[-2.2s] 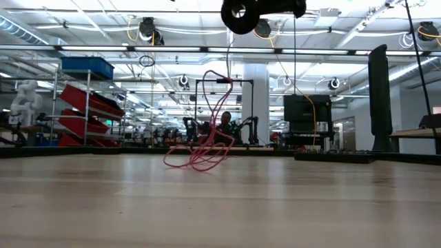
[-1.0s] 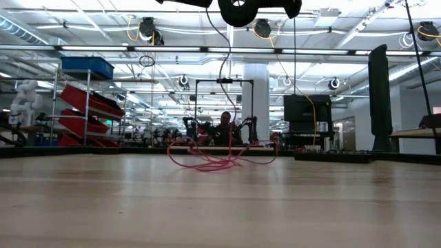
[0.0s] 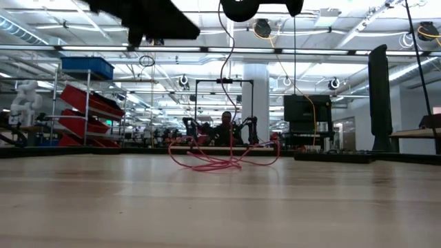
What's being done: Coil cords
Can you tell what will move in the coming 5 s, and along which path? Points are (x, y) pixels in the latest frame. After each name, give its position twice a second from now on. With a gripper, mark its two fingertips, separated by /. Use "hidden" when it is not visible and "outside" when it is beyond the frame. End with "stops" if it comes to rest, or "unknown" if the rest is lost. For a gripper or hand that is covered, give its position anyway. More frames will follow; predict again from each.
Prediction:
black spool: (240, 2) (240, 0) (240, 0) (240, 0) (237, 5) (230, 13) (232, 32) (236, 42) (236, 35) (239, 17) (245, 3)
red cord: (231, 129) (231, 129) (231, 129) (233, 130) (237, 132) (243, 134) (245, 134) (232, 129) (220, 124) (225, 128) (225, 118)
robot's left gripper: (198, 36)/(200, 33) (224, 54)/(232, 47) (227, 51)/(237, 50) (234, 65)/(235, 65) (230, 64)/(231, 64) (246, 50)/(246, 50) (259, 28)/(259, 28) (243, 19)/(243, 19) (215, 15)/(215, 15) (206, 22)/(206, 21) (192, 44)/(193, 42)
robot's right gripper: (249, 1)/(249, 1) outside outside outside outside (239, 2)/(239, 2) (242, 30)/(242, 30) (246, 39)/(246, 39) (243, 36)/(243, 36) (245, 19)/(245, 19) outside

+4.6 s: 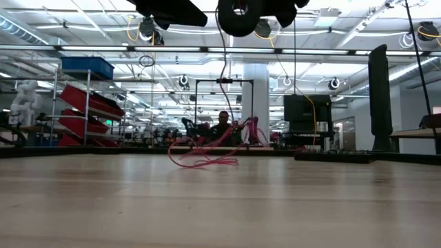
black spool: (240, 14) (247, 1) (247, 0) (247, 0) (247, 0) (248, 0) (248, 0) (243, 3) (234, 17) (241, 38) (242, 43)
red cord: (227, 130) (224, 115) (229, 112) (229, 113) (229, 113) (229, 113) (230, 114) (232, 114) (237, 113) (230, 113) (217, 110)
robot's left gripper: (206, 24)/(206, 23) (194, 44)/(194, 42) (219, 54)/(226, 48) (223, 51)/(232, 42) (230, 67)/(241, 59) (235, 71)/(244, 64) (239, 67)/(240, 67) (240, 76)/(240, 76) (257, 50)/(257, 50) (255, 30)/(255, 30) (225, 29)/(225, 29)
robot's right gripper: (246, 14)/(246, 14) outside outside outside outside outside outside outside (245, 19)/(245, 19) (253, 40)/(253, 40) (251, 43)/(251, 43)

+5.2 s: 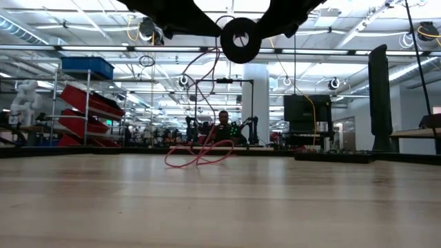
black spool: (240, 41) (244, 22) (244, 12) (242, 6) (241, 1) (247, 0) hidden hidden hidden hidden hidden
red cord: (211, 109) (209, 106) (211, 103) (216, 99) (218, 97) (204, 101) (192, 107) (178, 113) (199, 124) (238, 135) (243, 136)
robot's left gripper: (220, 34)/(220, 34) (216, 39)/(216, 38) (215, 37)/(215, 34) (212, 44)/(215, 40) (217, 70)/(221, 68) (197, 69)/(198, 69) (181, 78)/(181, 78) (160, 83)/(160, 83) (152, 67)/(141, 50) (153, 10)/outside (213, 5)/outside
robot's right gripper: (248, 39)/(248, 39) (251, 20)/(251, 20) (250, 6)/(250, 6) (248, 0)/(248, 0) outside outside outside outside outside outside outside

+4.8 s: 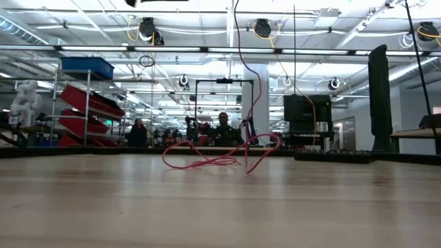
black spool: hidden hidden hidden hidden hidden (226, 6) (229, 22) (231, 34) (235, 27) (240, 13) (245, 8)
red cord: (243, 136) (243, 136) (243, 136) (243, 135) (242, 135) (242, 134) (242, 133) (240, 129) (240, 126) (239, 125) (233, 125)
robot's left gripper: outside (231, 28)/(238, 25) (238, 32)/(243, 29) (240, 34)/(241, 34) (238, 38)/(238, 38) (241, 29)/(241, 29) (244, 18)/(244, 18) (234, 11)/(234, 11) (214, 20)/(214, 19) (210, 20)/(210, 18) (215, 23)/(216, 18)
robot's right gripper: outside outside outside outside outside (237, 4)/(237, 4) (239, 17)/(239, 17) (241, 28)/(241, 28) (244, 24)/(244, 24) (249, 6)/(249, 6) outside

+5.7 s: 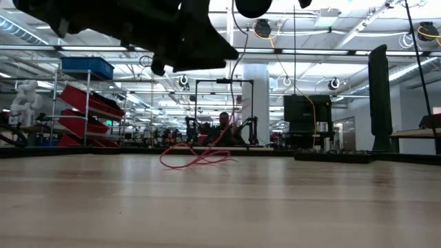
black spool: (253, 1) (253, 1) (252, 1) (252, 1) (252, 0) (252, 0) (252, 0) (247, 9) (242, 19) (243, 30) (242, 23)
red cord: (225, 124) (226, 124) (227, 124) (227, 124) (228, 123) (228, 122) (228, 121) (234, 117) (240, 113) (228, 107) (201, 107)
robot's left gripper: (226, 63)/(238, 56) (230, 63)/(241, 58) (237, 61)/(243, 58) (245, 61)/(247, 59) (245, 64)/(248, 63) (242, 66)/(249, 62) (240, 68)/(241, 68) (249, 68)/(249, 68) (271, 26)/(271, 26) outside outside
robot's right gripper: outside outside outside outside outside outside outside outside (251, 15)/(251, 15) (254, 30)/(254, 30) (249, 25)/(249, 25)

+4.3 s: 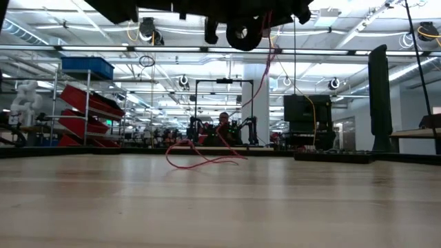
black spool: (244, 31) (240, 29) (243, 13) (244, 4) (245, 2) stops
red cord: (241, 107) (209, 107) (189, 106) (195, 112) (197, 115) (217, 117) (223, 114) stops
robot's left gripper: (275, 6)/(275, 6) outside (204, 2)/(204, 2) (202, 26)/(202, 26) (203, 40)/(203, 40) (210, 27)/(212, 23) outside outside outside outside outside
robot's right gripper: (253, 27)/(253, 27) (250, 27)/(250, 27) (251, 13)/(251, 13) outside outside outside stops

